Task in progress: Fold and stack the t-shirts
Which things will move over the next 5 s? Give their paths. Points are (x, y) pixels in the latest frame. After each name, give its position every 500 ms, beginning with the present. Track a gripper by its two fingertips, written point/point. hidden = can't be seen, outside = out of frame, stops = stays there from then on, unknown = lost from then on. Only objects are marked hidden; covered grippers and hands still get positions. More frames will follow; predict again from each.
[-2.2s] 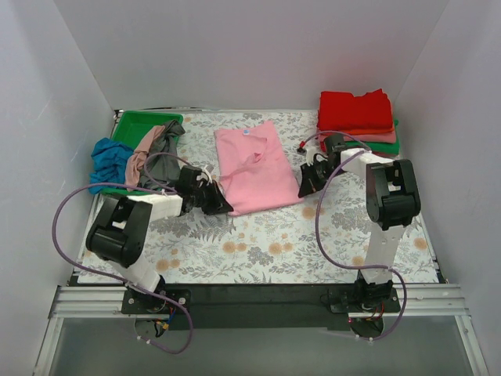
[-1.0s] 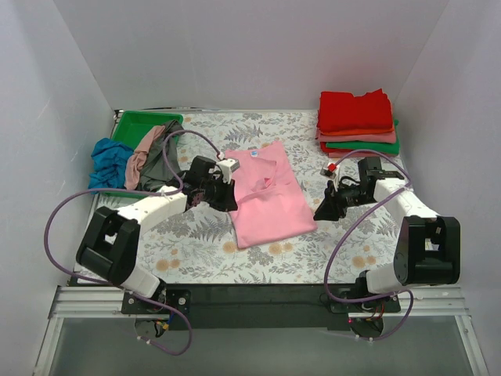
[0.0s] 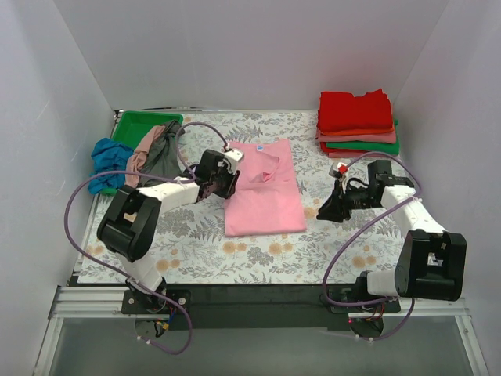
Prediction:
pink t-shirt: (263, 189) (262, 188) (262, 188) (261, 188) (261, 183) (259, 187) (258, 196) (258, 196) (264, 203) (270, 214) (273, 206)
robot's left gripper: (234, 192)/(239, 192) (222, 201)/(239, 213) (222, 239)/(235, 256) (228, 227)/(239, 240) (235, 226)/(238, 230) (237, 236)/(237, 236) (237, 248)/(238, 248) (238, 249)/(238, 250) (238, 256)/(238, 257) (244, 257)/(244, 257) (245, 221)/(245, 221)
robot's right gripper: (317, 217)/(318, 211) (307, 240)/(304, 212) (297, 234)/(293, 210) (293, 233)/(290, 212) (292, 224)/(291, 219) (292, 225)/(292, 225) (299, 243)/(297, 228) (294, 231)/(293, 227) (299, 241)/(299, 241) (305, 239)/(305, 239) (305, 198)/(305, 198)

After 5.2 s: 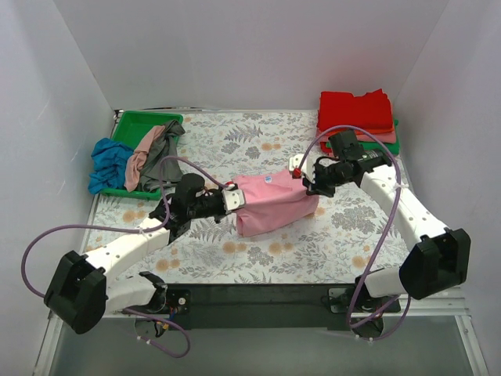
pink t-shirt: (274, 203) (272, 196) (271, 189) (271, 181) (272, 176) (272, 176) (272, 177) (268, 181) (267, 185) (277, 169) (288, 146)
robot's left gripper: (245, 214)/(245, 214) (243, 193)/(243, 193) (242, 178)/(242, 178) (245, 166)/(245, 166) (228, 135)/(243, 128) (240, 184)/(252, 172) (243, 186)/(252, 176) (248, 191)/(250, 188) (215, 190)/(222, 173) (206, 197)/(214, 183) (205, 197)/(213, 183)
robot's right gripper: (306, 192)/(306, 192) (299, 177)/(299, 177) (295, 166)/(295, 166) (298, 162)/(298, 162) (298, 151)/(312, 142) (298, 175)/(317, 170) (289, 170)/(305, 170) (287, 176)/(287, 176) (289, 175)/(289, 175) (294, 145)/(294, 145) (299, 124)/(299, 124)

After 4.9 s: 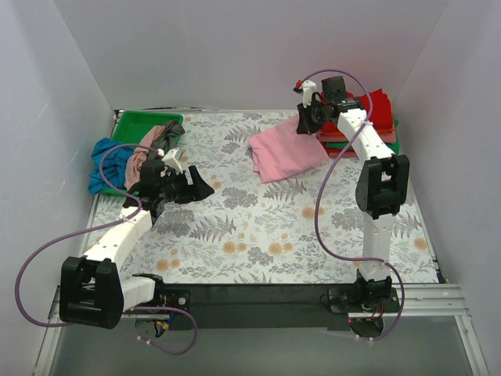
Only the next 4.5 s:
pink t-shirt: (287, 150) (294, 135) (306, 114) (315, 102) (325, 93) (337, 90) (347, 98) (356, 105) stops
robot's left gripper: (205, 197)/(213, 183) (204, 197)/(213, 183) (204, 197)/(213, 183) (204, 198)/(213, 184) (204, 198)/(213, 184) (204, 198)/(213, 184) (204, 198)/(213, 184) (204, 200)/(213, 185) (195, 179)/(205, 162) (172, 162)/(182, 141)
robot's right gripper: (298, 130)/(299, 130) (303, 111)/(303, 111) (313, 92)/(313, 92) (323, 81)/(323, 81) (338, 69)/(338, 69) (357, 65)/(357, 65) (368, 72)/(368, 72) (370, 88)/(393, 75) (339, 93)/(363, 72) (374, 155)/(408, 153)

